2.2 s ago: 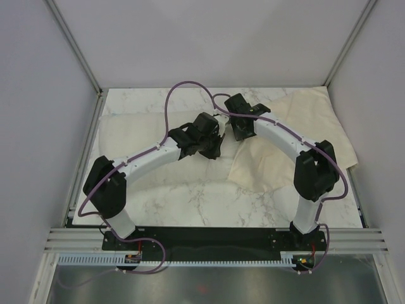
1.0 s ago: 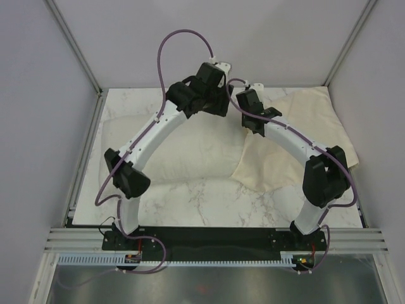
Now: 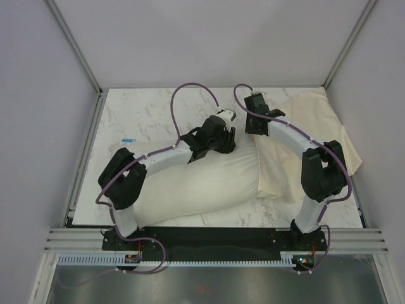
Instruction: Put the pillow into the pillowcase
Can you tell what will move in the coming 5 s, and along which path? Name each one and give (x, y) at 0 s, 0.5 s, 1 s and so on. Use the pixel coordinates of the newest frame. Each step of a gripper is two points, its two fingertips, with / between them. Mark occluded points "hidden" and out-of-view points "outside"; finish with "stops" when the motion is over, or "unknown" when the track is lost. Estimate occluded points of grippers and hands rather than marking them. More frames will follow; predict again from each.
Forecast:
white pillow: (193, 175) (194, 178) (194, 181) (196, 183) (197, 182) (196, 182) (196, 184) (196, 184) (198, 182) stops
cream pillowcase: (304, 146) (304, 150) (304, 155) (305, 158) (307, 159) (307, 161) (307, 165) (309, 166) (309, 160) (308, 157) (306, 154)
robot's left gripper: (229, 146)/(236, 148) (234, 144)/(241, 147) (231, 148)/(239, 149) (230, 150)/(239, 152) (231, 152)/(239, 154) (231, 152)/(239, 154) (231, 155)/(239, 158) (231, 156)/(239, 159) (237, 153)/(244, 157) (242, 152)/(249, 156) (241, 151)/(249, 155)
robot's right gripper: (252, 130)/(252, 130) (240, 128)/(240, 128) (235, 136)/(235, 136) (259, 141)/(259, 141) (266, 135)/(286, 136) (258, 144)/(280, 141) (266, 160)/(287, 155) (284, 164)/(284, 164) (269, 141)/(269, 141) (249, 139)/(249, 139) (241, 130)/(241, 130)

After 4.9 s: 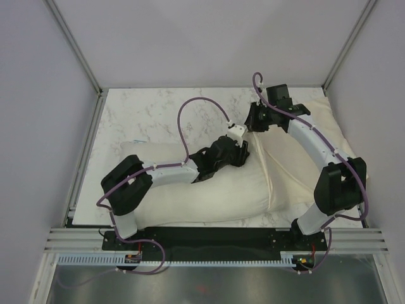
white pillow: (200, 181) (196, 178) (193, 175) (192, 173) (188, 169) (185, 166) (183, 166) (216, 167) (259, 159) (273, 151) (272, 149)
cream pillowcase: (306, 155) (305, 154) (304, 153) (303, 150) (299, 145) (295, 141) (293, 140) (284, 124) (265, 104) (251, 97) (247, 96)
robot's left gripper: (242, 152)/(249, 156) (219, 143)/(233, 147) (226, 131)/(240, 137) (241, 125)/(252, 132) (243, 117)/(243, 117) (228, 108)/(228, 108) (222, 118)/(222, 118) (206, 123)/(206, 123) (205, 142)/(205, 142) (202, 142)/(202, 142) (202, 140)/(202, 140)
robot's right gripper: (241, 130)/(241, 130) (244, 129)/(244, 129) (251, 120)/(251, 120) (248, 115)/(248, 115) (242, 113)/(249, 115) (220, 133)/(238, 128) (216, 166)/(235, 159) (237, 134)/(237, 134) (253, 106)/(269, 109) (220, 139)/(239, 129) (237, 144)/(237, 143)

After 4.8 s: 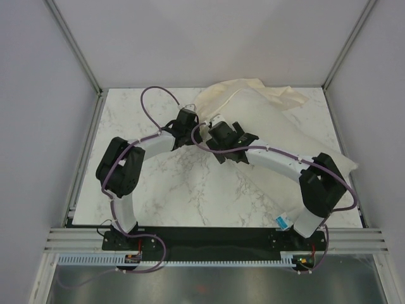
white pillow: (273, 151) (271, 148) (268, 142) (269, 137) (270, 138) (269, 145) (269, 151) (268, 154) (265, 153) stops
cream pillowcase: (249, 96) (244, 96) (237, 96) (228, 96) (213, 105) (194, 124) (174, 143) (166, 151) stops
robot's left gripper: (201, 140)/(201, 140) (202, 137)/(202, 137) (194, 116)/(194, 116) (205, 113)/(205, 113) (210, 98)/(210, 98) (223, 81)/(223, 81) (212, 125)/(216, 125) (195, 133)/(212, 136) (181, 136)/(197, 140) (180, 139)/(191, 141) (191, 134)/(191, 134)
robot's right gripper: (225, 154)/(242, 142) (233, 136)/(233, 136) (231, 118)/(231, 118) (229, 114)/(229, 114) (229, 104)/(229, 104) (222, 92)/(222, 92) (228, 128)/(228, 128) (229, 134)/(229, 134) (227, 131)/(227, 131) stops

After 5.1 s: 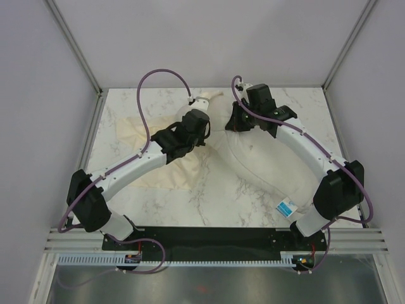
white pillow: (263, 153) (266, 148) (265, 152) (256, 159) (245, 161) (240, 160) (239, 160) (239, 160) (239, 165) (240, 177) (240, 184)
cream pillowcase: (165, 149) (164, 151) (163, 154) (162, 155) (161, 158) (160, 163) (159, 164) (159, 164) (157, 162) (156, 153) (156, 143)
robot's left gripper: (199, 134)/(199, 134) (230, 147)/(230, 147) (214, 150)/(214, 150) (210, 157)/(210, 157) (214, 164)/(220, 167) (182, 123)/(190, 124) (178, 117)/(182, 117) (179, 116)/(188, 116) (183, 120)/(183, 120) (215, 111)/(215, 111) (214, 120)/(214, 120)
robot's right gripper: (227, 127)/(227, 127) (226, 124)/(226, 124) (238, 115)/(253, 114) (247, 149)/(253, 149) (233, 149)/(238, 148) (235, 149)/(240, 148) (235, 149)/(240, 148) (235, 150)/(239, 149) (231, 154)/(232, 153) (215, 163)/(216, 163) (220, 147)/(232, 142)

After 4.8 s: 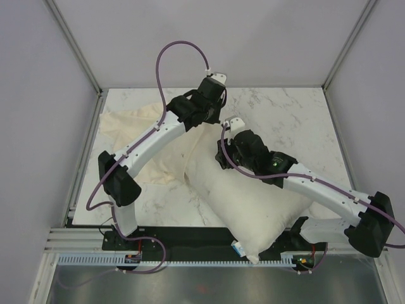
white pillow: (239, 184) (242, 184) (242, 187) (243, 191) (243, 192) (243, 192) (252, 188) (258, 181) (260, 177) stops
cream pillowcase: (156, 143) (156, 143) (157, 143) (159, 144) (159, 144) (159, 144) (173, 134) (195, 122) (204, 118) (204, 117) (213, 125)
robot's left gripper: (215, 116)/(215, 116) (213, 120)/(213, 120) (222, 118)/(222, 118) (230, 137)/(230, 137) (224, 128)/(224, 128) (228, 129)/(228, 129) (216, 145)/(223, 149) (187, 161)/(202, 166) (191, 163)/(206, 168) (200, 154)/(200, 154) (218, 178)/(218, 178)
robot's right gripper: (216, 157)/(225, 152) (234, 127)/(251, 125) (220, 138)/(220, 138) (231, 130)/(239, 129) (227, 134)/(237, 128) (217, 122)/(228, 116) (239, 114)/(239, 114) (270, 116)/(270, 116) (269, 118)/(269, 118) (269, 119)/(269, 119) (289, 134)/(289, 134)

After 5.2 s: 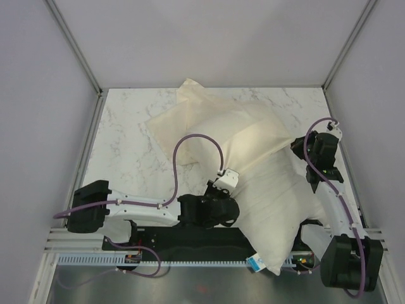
white pillow: (262, 181) (264, 185) (262, 189) (259, 189) (257, 190) (256, 189) (259, 190) (260, 192) (262, 193) (262, 191) (255, 186)
cream pillowcase: (219, 131) (225, 143) (223, 153) (221, 154) (217, 153) (217, 150) (224, 155) (231, 164) (232, 168) (223, 160) (210, 151)
robot's left gripper: (221, 188)/(221, 188) (229, 210)/(229, 210) (228, 223)/(228, 223) (232, 228)/(232, 228) (240, 227)/(240, 227) (241, 212)/(241, 212) (248, 229)/(248, 229) (262, 243)/(262, 243) (271, 255)/(271, 255) (247, 231)/(247, 231) (224, 214)/(224, 214)
robot's right gripper: (293, 140)/(293, 140) (296, 160)/(296, 160) (297, 169)/(297, 169) (293, 170)/(293, 170) (290, 164)/(290, 164) (293, 165)/(293, 165) (305, 170)/(305, 170) (316, 179)/(316, 179) (315, 181)/(315, 181) (301, 172)/(301, 172) (277, 158)/(277, 158)

